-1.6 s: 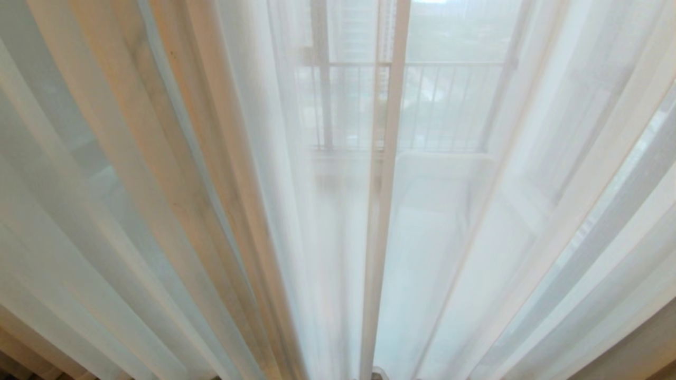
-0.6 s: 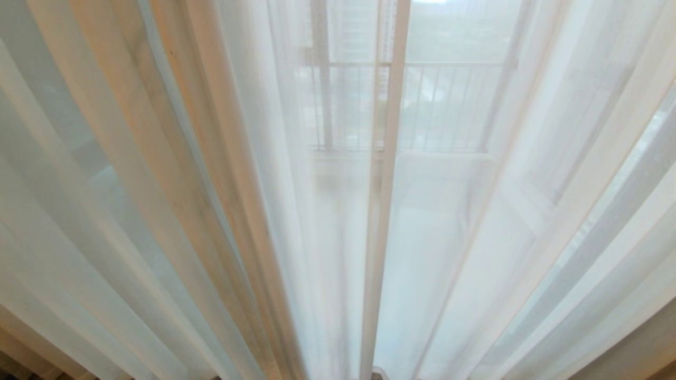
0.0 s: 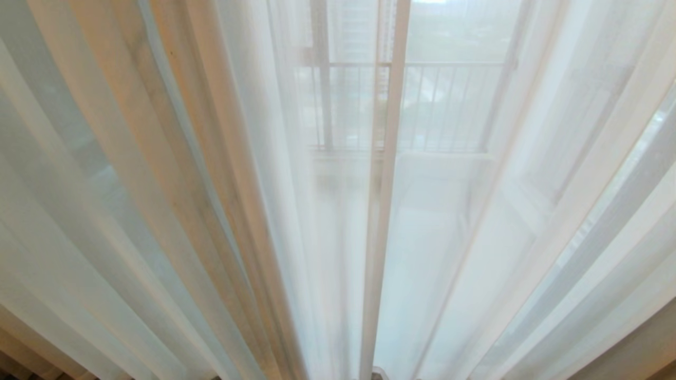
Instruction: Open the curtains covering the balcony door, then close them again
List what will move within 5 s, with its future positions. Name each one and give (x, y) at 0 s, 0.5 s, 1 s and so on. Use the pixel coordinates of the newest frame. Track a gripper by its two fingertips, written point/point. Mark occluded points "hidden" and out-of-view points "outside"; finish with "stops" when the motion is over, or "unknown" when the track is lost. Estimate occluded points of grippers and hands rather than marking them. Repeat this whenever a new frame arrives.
left gripper: outside outside outside (72, 104)/(68, 101) (97, 95)/(92, 92) (121, 87)/(116, 83) (137, 80)/(133, 77) (137, 73)/(123, 68) (146, 51)/(118, 44) (158, 49)/(125, 41) (164, 62)/(133, 53)

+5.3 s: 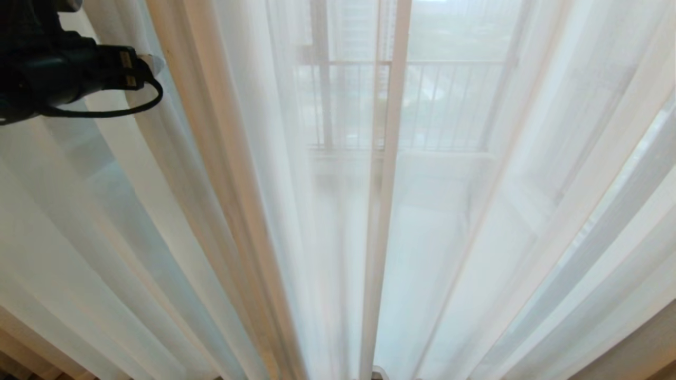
white sheer curtain: (103, 209) (103, 209) (104, 209) (106, 208) (107, 207) (110, 207) (111, 206) (113, 204) (120, 200) (127, 195) (133, 193)
left gripper: (164, 64)/(135, 55) (156, 62)/(140, 56) (147, 53)/(139, 49) (136, 36)/(131, 32) (129, 21)/(125, 18) (132, 16)/(128, 12) (134, 18)/(130, 15) stops

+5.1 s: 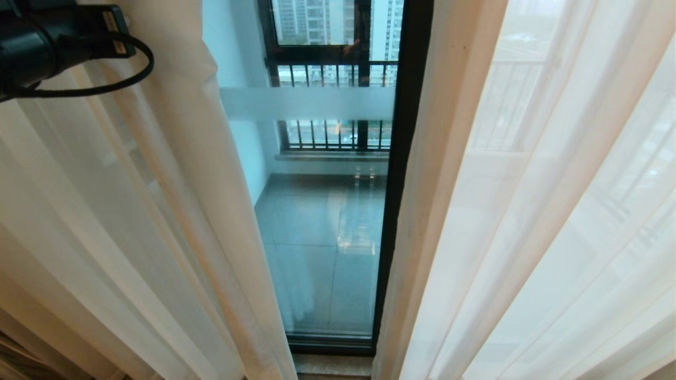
white sheer curtain: (134, 192) (141, 188) (146, 186) (149, 185) (151, 184) (152, 183) (152, 183) (154, 181) (160, 179) (162, 179) (150, 180)
left gripper: (135, 23)/(131, 20) (139, 26)/(134, 22) (141, 27)/(137, 24) (148, 32)/(144, 29) (152, 38)/(147, 35) (148, 39)/(144, 36) (141, 37)/(137, 34) (139, 30)/(134, 27) (130, 16)/(126, 12) outside outside

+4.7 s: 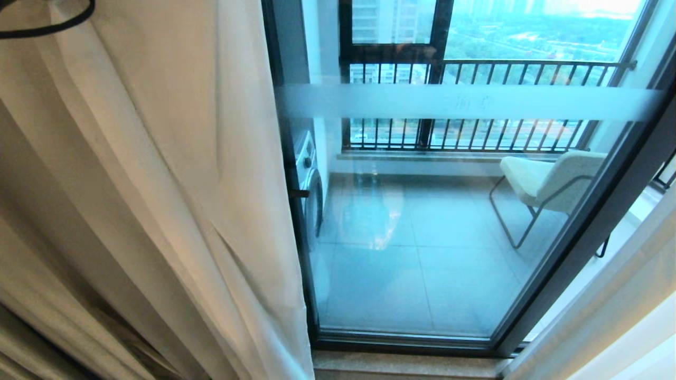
white sheer curtain: (159, 179) (142, 181) (124, 180) (123, 181) (117, 189) (99, 205) (81, 222) (84, 216) (91, 213) (97, 205) (101, 197)

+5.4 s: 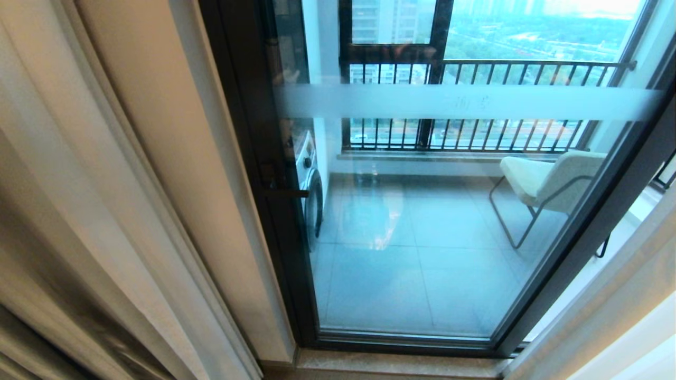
white sheer curtain: (99, 192) (99, 190) (97, 190) (97, 190) (97, 190) (97, 190) (97, 190) (97, 190) (97, 190) (95, 193) (85, 207)
left gripper: outside outside outside (7, 300)/(3, 294) (28, 348)/(21, 337) (47, 373)/(38, 365) outside outside outside outside outside

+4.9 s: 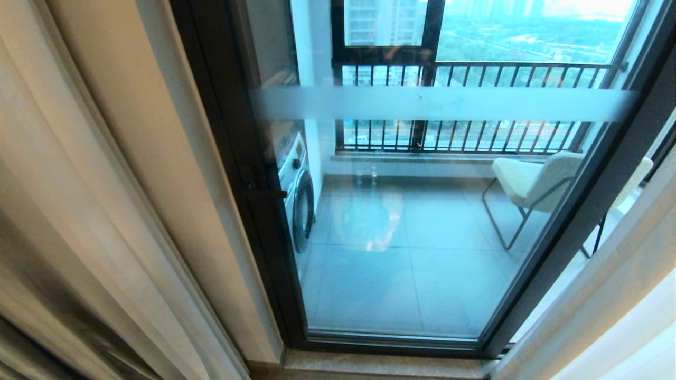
white sheer curtain: (89, 201) (77, 227) (70, 254) (65, 271) (62, 281) stops

